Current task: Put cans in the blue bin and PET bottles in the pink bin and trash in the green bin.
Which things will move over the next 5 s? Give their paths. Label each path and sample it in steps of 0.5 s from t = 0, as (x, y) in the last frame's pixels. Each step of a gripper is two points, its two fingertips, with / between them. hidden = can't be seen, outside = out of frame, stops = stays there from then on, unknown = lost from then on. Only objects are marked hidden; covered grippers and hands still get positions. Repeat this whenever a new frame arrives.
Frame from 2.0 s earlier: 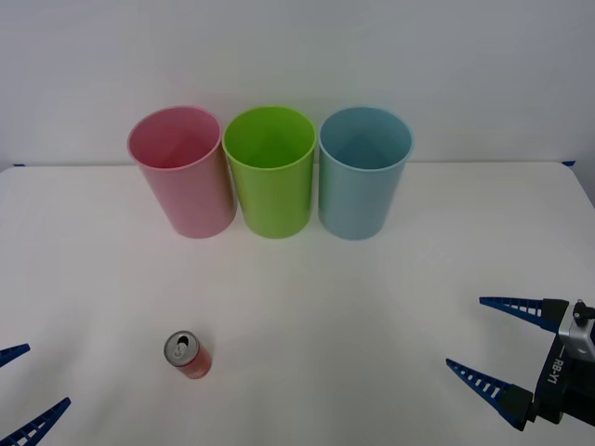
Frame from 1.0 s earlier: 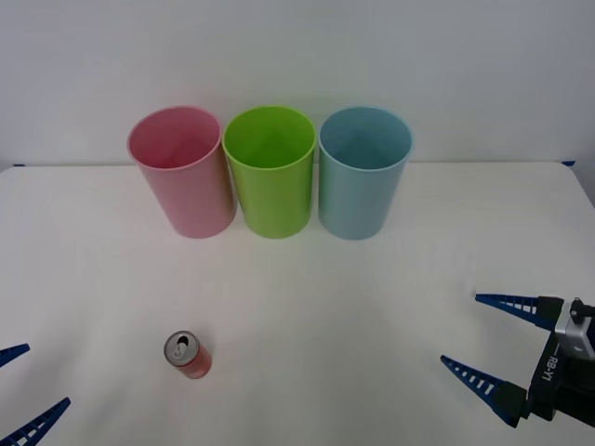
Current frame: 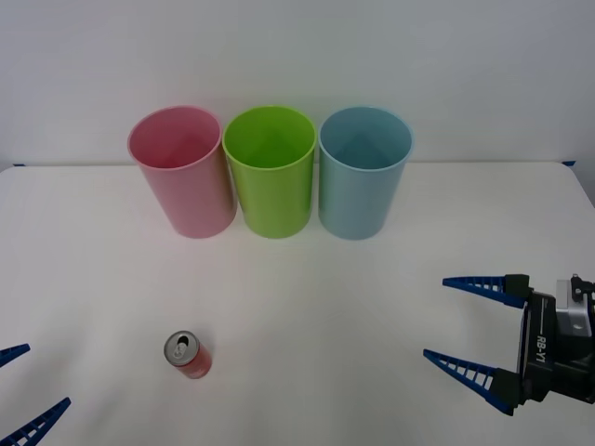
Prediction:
robot's right gripper: (429, 351)/(445, 286) (391, 375)/(403, 306) (345, 379)/(361, 312) (303, 384)/(324, 320) (273, 386)/(295, 324) (240, 381)/(266, 321) (216, 382)/(244, 324) (197, 384)/(226, 325) (183, 385)/(213, 327) (169, 385)/(200, 327) (172, 388)/(203, 330)

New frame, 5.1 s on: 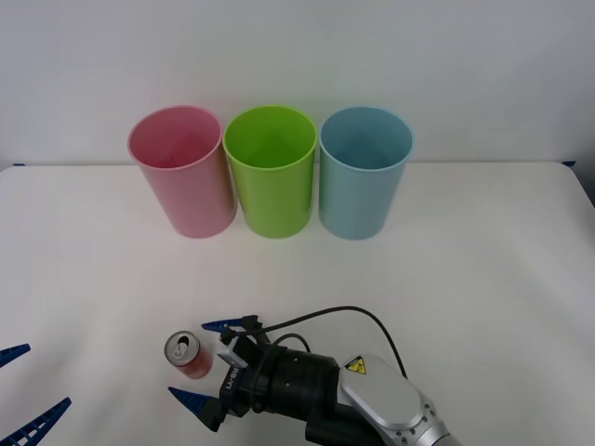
red soda can: (188, 355) (188, 355) (188, 354) (189, 352) (191, 339) (215, 301) (261, 255) (312, 192) (348, 118) (366, 90) (372, 94)
robot's right gripper: (171, 388)/(202, 330) (168, 383)/(196, 331) (178, 358)/(182, 350) (179, 354)/(180, 352) (182, 338)/(183, 336) (206, 301)/(208, 298) (252, 250)/(254, 247) (306, 188)/(308, 185) (349, 103)/(352, 102) (362, 71)/(365, 70) (370, 73)/(372, 72)

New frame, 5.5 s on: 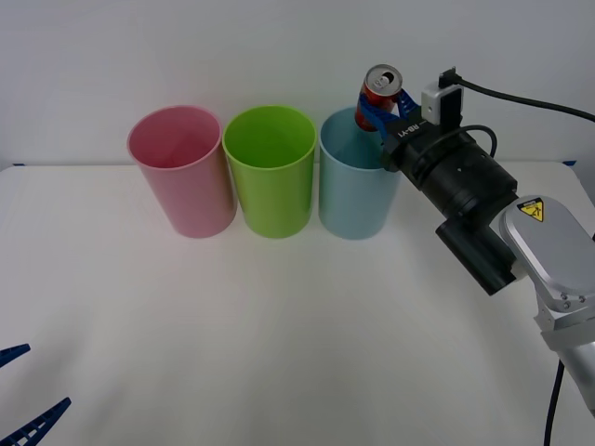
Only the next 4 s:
red soda can: (378, 98) (379, 111) (367, 160) hidden hidden hidden hidden hidden hidden
robot's right gripper: (372, 93)/(375, 92) (374, 104)/(376, 103) (355, 116)/(390, 97) (344, 121)/(397, 92) (334, 90)/(389, 58) (362, 130)/(410, 86) (394, 237)/(429, 180) (423, 318)/(459, 257) (432, 355)/(467, 290)

